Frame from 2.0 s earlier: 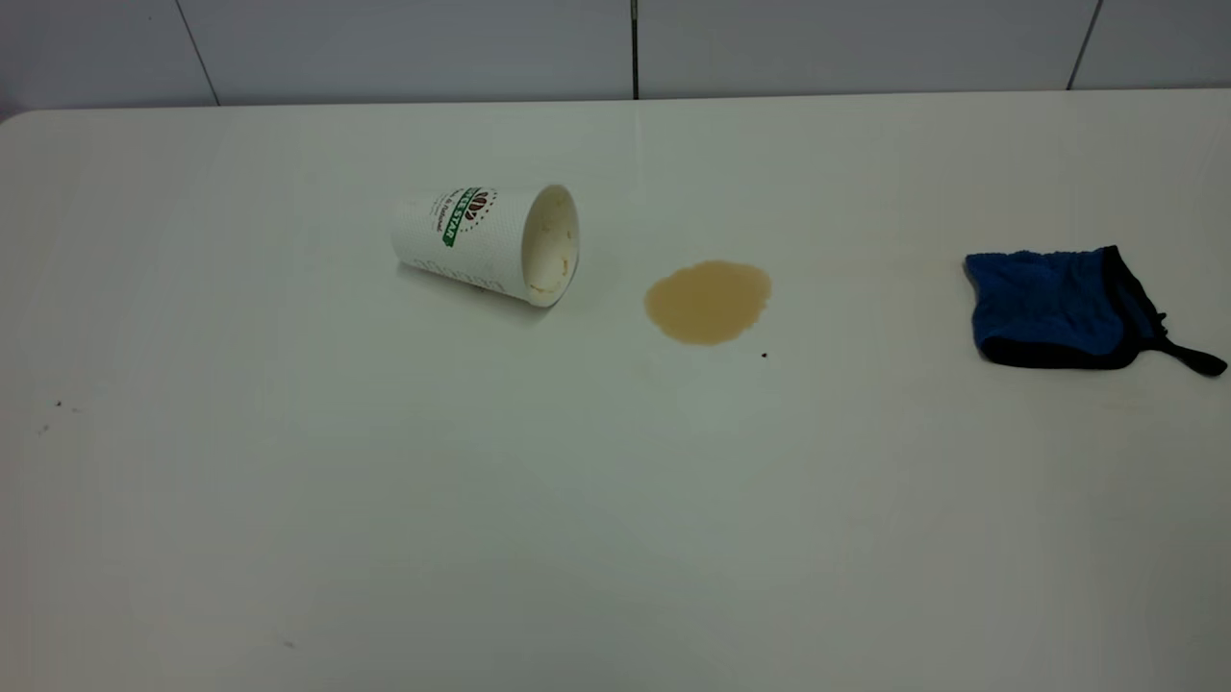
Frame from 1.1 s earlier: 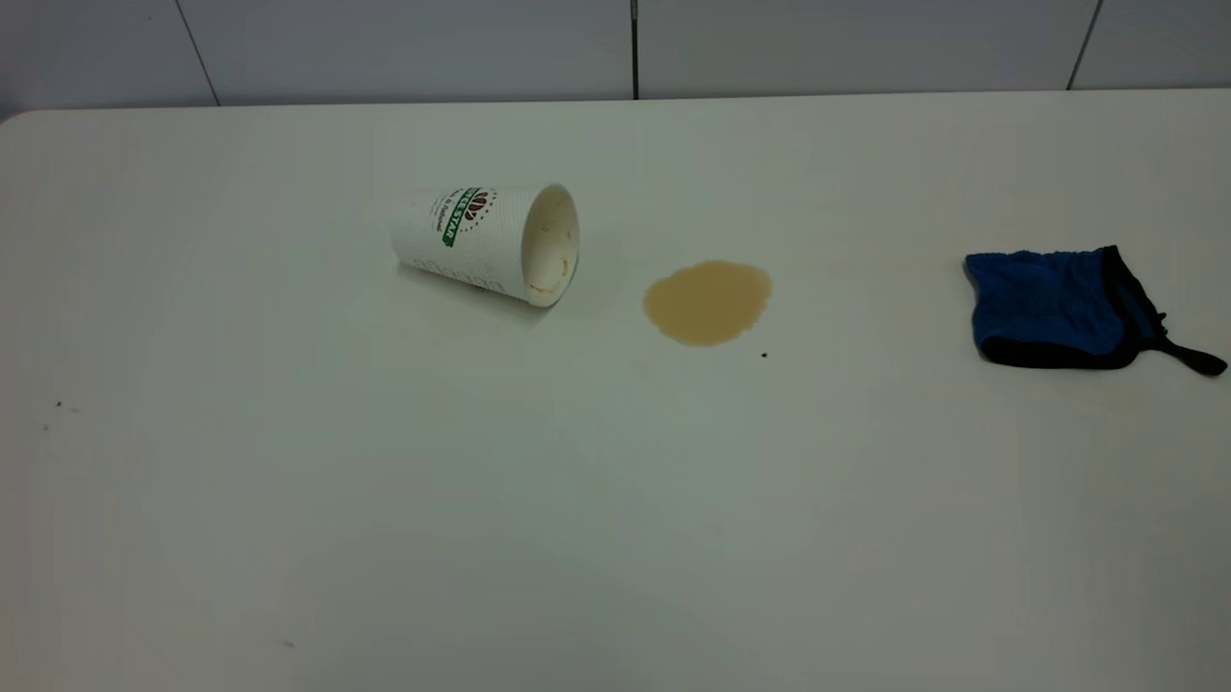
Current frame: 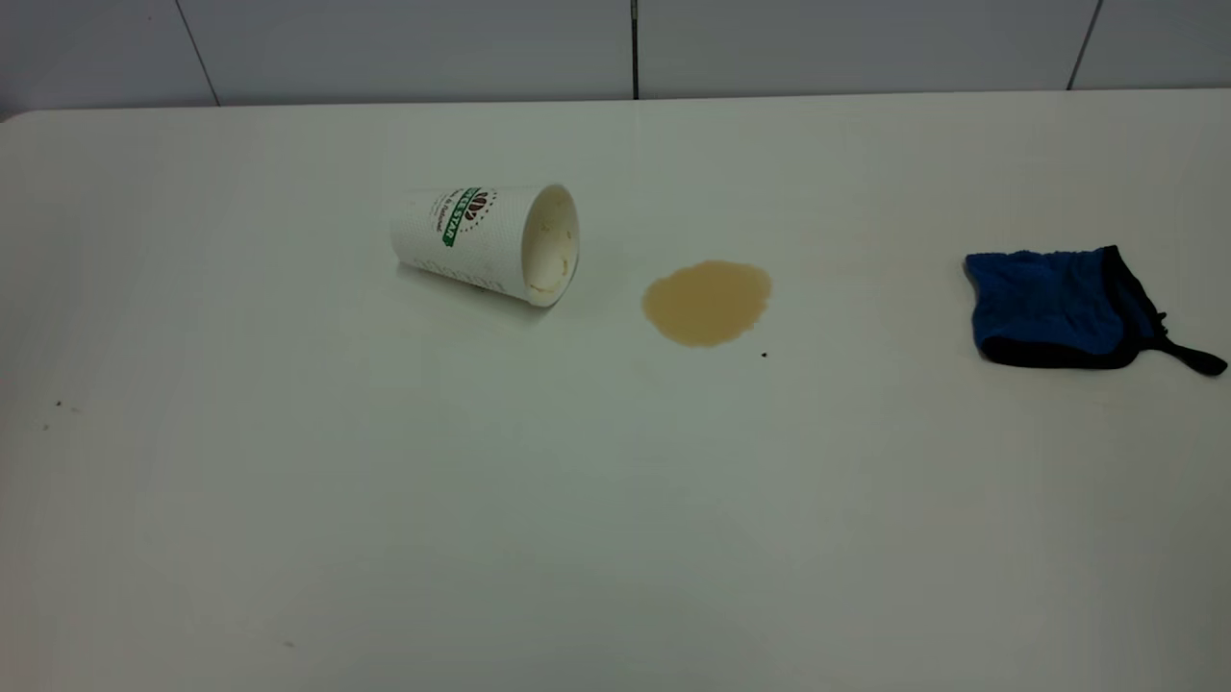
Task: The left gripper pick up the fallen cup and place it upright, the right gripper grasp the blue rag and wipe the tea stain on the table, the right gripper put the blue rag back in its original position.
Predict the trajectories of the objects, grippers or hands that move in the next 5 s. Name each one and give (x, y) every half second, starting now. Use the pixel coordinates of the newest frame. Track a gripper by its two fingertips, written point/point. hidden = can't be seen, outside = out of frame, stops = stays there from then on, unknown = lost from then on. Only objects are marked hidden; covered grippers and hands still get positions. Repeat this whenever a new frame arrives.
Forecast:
white paper cup: (489, 242) (489, 242) (489, 242) (489, 242) (485, 242) (473, 206) (457, 104) (442, 94) (430, 144) (418, 192) (421, 194)
robot's left gripper: outside outside outside/(435, 49) (506, 126)/(558, 181) (512, 166)/(562, 216) (468, 174)/(504, 206) (454, 79)/(457, 81) outside (351, 121)/(352, 121) (364, 138)/(376, 137) (344, 61)/(373, 60)

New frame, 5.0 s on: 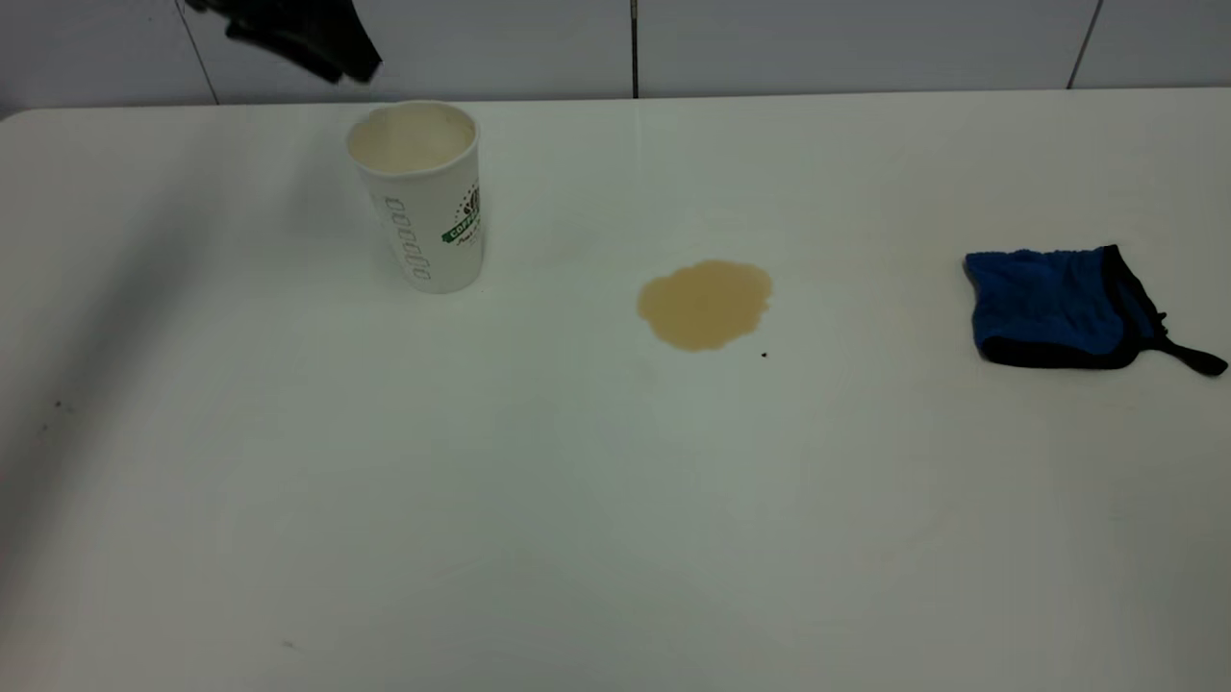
robot's left gripper: (344, 61)/(373, 60) outside outside outside outside outside outside stops
robot's right gripper: outside outside outside outside outside outside outside outside outside outside (1128, 109)/(1225, 102)

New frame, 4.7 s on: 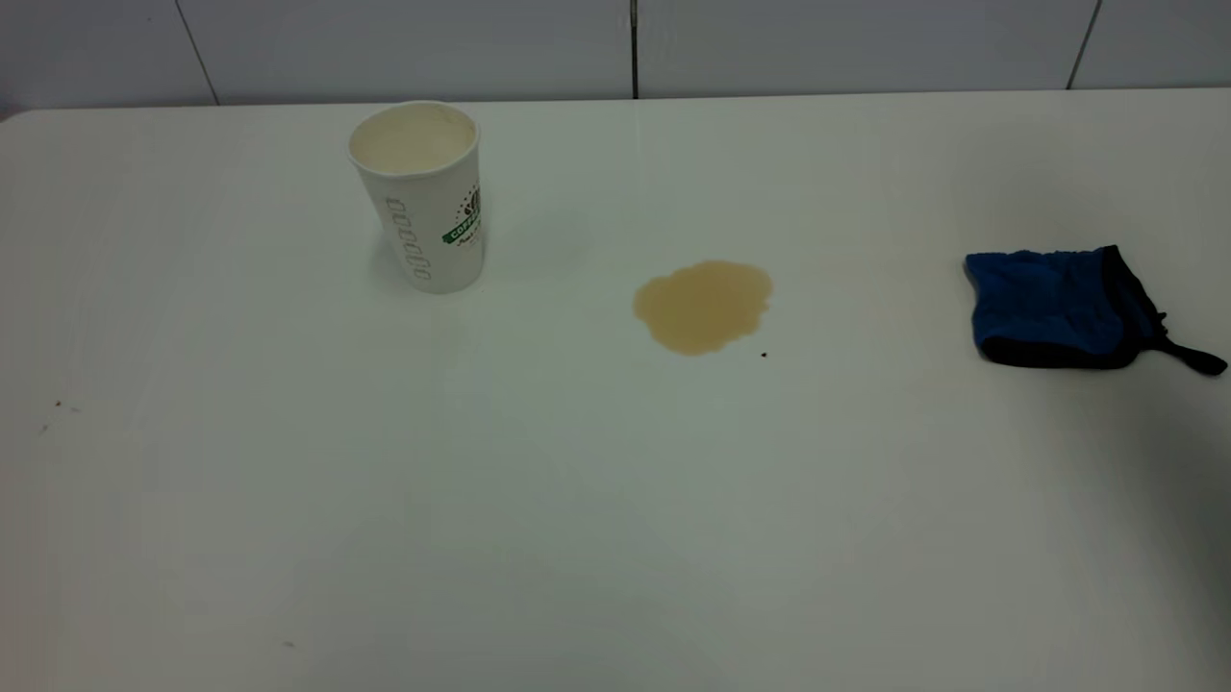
blue rag with black trim: (1066, 309) (1066, 309) (1066, 309) (1002, 321) (895, 339) (789, 358) (780, 325) (795, 280) (772, 258) (718, 256) (770, 260)
robot's right gripper: outside (1035, 187)/(1118, 179) (994, 261)/(1067, 253) (1014, 300)/(1079, 291) (1005, 295)/(1013, 295) (798, 329)/(806, 328) (629, 325)/(637, 324) (718, 239)/(727, 239) (749, 290)/(759, 290) (602, 279)/(613, 278) (798, 243)/(810, 244)

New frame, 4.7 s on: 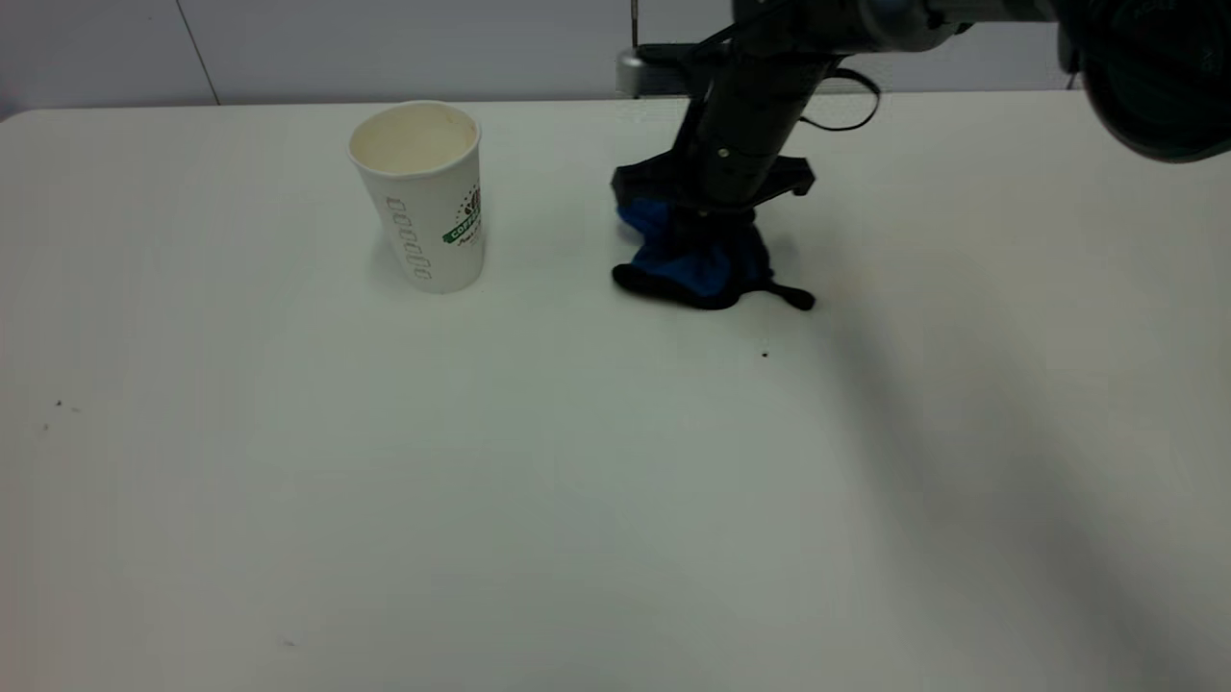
blue rag with black trim: (694, 256) (829, 263) (964, 271) (1071, 277) stops
robot's right gripper: (676, 247)/(687, 247) (881, 248)/(895, 250) (989, 256)/(1069, 262) (1038, 104)/(1140, 105) outside outside outside outside outside outside outside

